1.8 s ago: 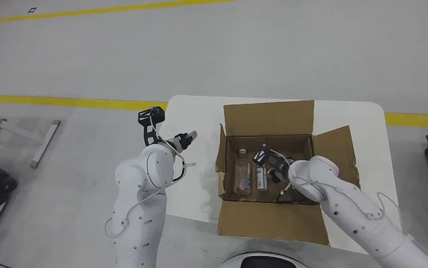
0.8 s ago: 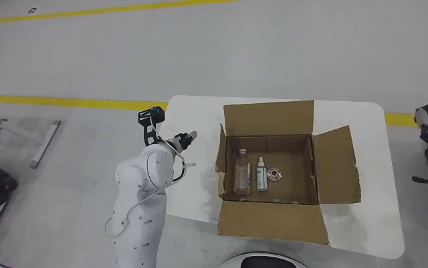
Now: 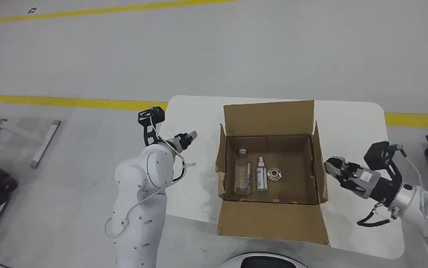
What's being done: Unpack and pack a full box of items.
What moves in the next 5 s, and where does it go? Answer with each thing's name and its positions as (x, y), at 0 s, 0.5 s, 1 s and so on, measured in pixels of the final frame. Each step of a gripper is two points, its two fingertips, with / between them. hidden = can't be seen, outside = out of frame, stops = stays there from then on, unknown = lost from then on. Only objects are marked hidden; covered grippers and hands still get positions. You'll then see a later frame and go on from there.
left gripper: (195, 132)/(196, 135) (213, 153)/(214, 156) (203, 152)/(206, 159) (226, 153)/(229, 161) (241, 155)/(243, 164) (240, 159)/(242, 167) (234, 159)/(237, 166) (229, 154)/(237, 163) (221, 155)/(234, 165) (211, 160)/(228, 170) (201, 165)/(222, 175)
right gripper: (325, 164)/(328, 160) (302, 186)/(304, 180) (307, 180)/(310, 175) (303, 181)/(305, 176) (312, 165)/(314, 160) (341, 125)/(344, 119) (318, 119)/(320, 113) (308, 115)/(311, 110) (305, 124)/(309, 119) (302, 139)/(305, 133) (298, 153)/(301, 148)

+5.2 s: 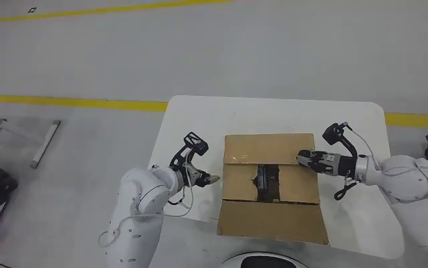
brown cardboard box: (270, 175) (270, 175) (270, 175) (275, 174) (278, 168) (278, 164) stops
clear tape strip: (216, 167) (216, 167) (216, 167) (218, 170) hidden hidden hidden (224, 159) stops
left gripper: (197, 167)/(219, 178) (199, 187)/(218, 200) (209, 207)/(223, 222) (216, 211)/(231, 226) (220, 184)/(239, 195) (220, 166)/(239, 177) (217, 158)/(237, 169) (205, 155)/(227, 166) (192, 159)/(214, 169) (195, 162)/(202, 167) (201, 168)/(205, 172)
right gripper: (297, 159)/(299, 153) (297, 160)/(299, 154) (297, 161)/(299, 155) (296, 161)/(298, 155) (298, 157)/(300, 151) (301, 146)/(304, 141) (293, 147)/(296, 141) (301, 130)/(304, 125) (342, 124)/(346, 119) (353, 122)/(358, 118) (350, 143)/(354, 140)

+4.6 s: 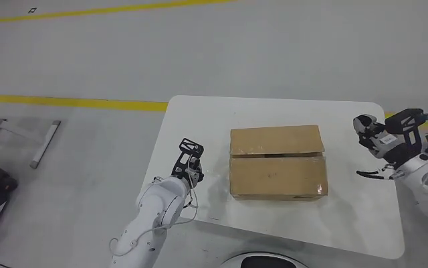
brown cardboard box: (278, 163) (278, 163) (278, 163) (278, 164) (280, 165) (286, 168) (295, 172) stops
clear tape strip: (224, 159) (224, 159) (224, 159) hidden hidden hidden (239, 157) stops
left gripper: (197, 163)/(200, 166) (205, 170)/(209, 173) (219, 175)/(223, 178) (224, 176)/(227, 180) (228, 178)/(232, 181) (228, 179)/(237, 184) (223, 176)/(243, 188) (203, 179)/(227, 192) (203, 179)/(227, 192) (215, 171)/(237, 183) (223, 162)/(244, 173)
right gripper: (354, 121)/(358, 117) (347, 145)/(351, 143) (333, 158)/(337, 155) (327, 168)/(332, 165) (327, 174)/(331, 172) (336, 173)/(343, 170) (349, 170)/(363, 165) (342, 140)/(348, 138) (293, 153)/(297, 151) stops

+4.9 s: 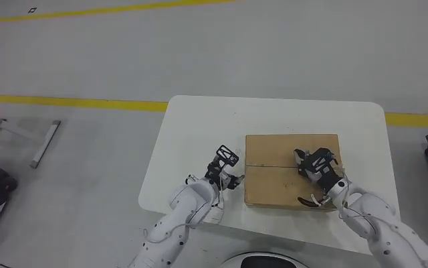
left gripper: (224, 164)/(245, 176) (220, 154)/(242, 163) (218, 145)/(241, 153) (217, 141)/(241, 148) (216, 140)/(240, 147) (213, 140)/(239, 147) (221, 142)/(242, 150) (231, 146)/(238, 151) (224, 149)/(229, 152) (222, 150)/(226, 152) (227, 144)/(231, 147)

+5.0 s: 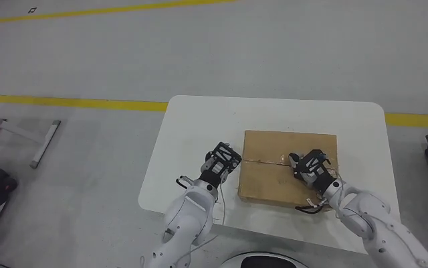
clear tape strip: hidden (243, 144) (252, 135) (249, 138) (245, 140) (243, 143) (242, 146) (241, 149) stops
left gripper: (227, 144)/(231, 147) (228, 134)/(232, 137) (242, 127)/(248, 133) (238, 128)/(251, 140) (233, 129)/(254, 147) (225, 134)/(252, 154) (212, 145)/(241, 160) (199, 156)/(229, 166) (191, 162)/(223, 170) stops
right gripper: (289, 156)/(293, 153) (290, 155)/(294, 153) (301, 149)/(305, 147) (316, 145)/(334, 138) (330, 140)/(363, 128) (330, 141)/(368, 125) (306, 153)/(338, 130) (282, 164)/(308, 136) (266, 169)/(284, 140) (259, 164)/(270, 141) (253, 159)/(257, 142)

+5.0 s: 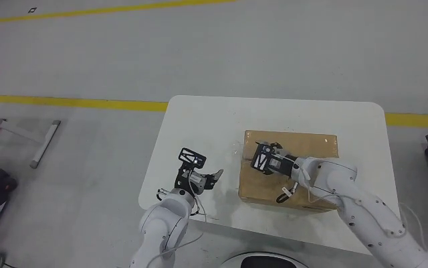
clear tape strip: (238, 150) (240, 151) (243, 151) (251, 154) (254, 154) stops
left gripper: (191, 162)/(223, 170) (191, 162)/(223, 170) (191, 162)/(223, 170) (207, 164)/(236, 179) (214, 162)/(242, 178) (219, 157)/(247, 174) (222, 154)/(250, 171) (222, 155)/(250, 171) (219, 155)/(247, 172) (214, 157)/(241, 172) (214, 157)/(241, 173)
right gripper: (253, 159)/(257, 142) (250, 157)/(256, 144) (255, 148)/(260, 143) (262, 148)/(266, 143) (270, 149)/(276, 143) (279, 149)/(287, 142) (291, 150)/(303, 141) (317, 151)/(338, 138) (321, 169)/(345, 146) (298, 196)/(318, 161) (290, 193)/(310, 163)

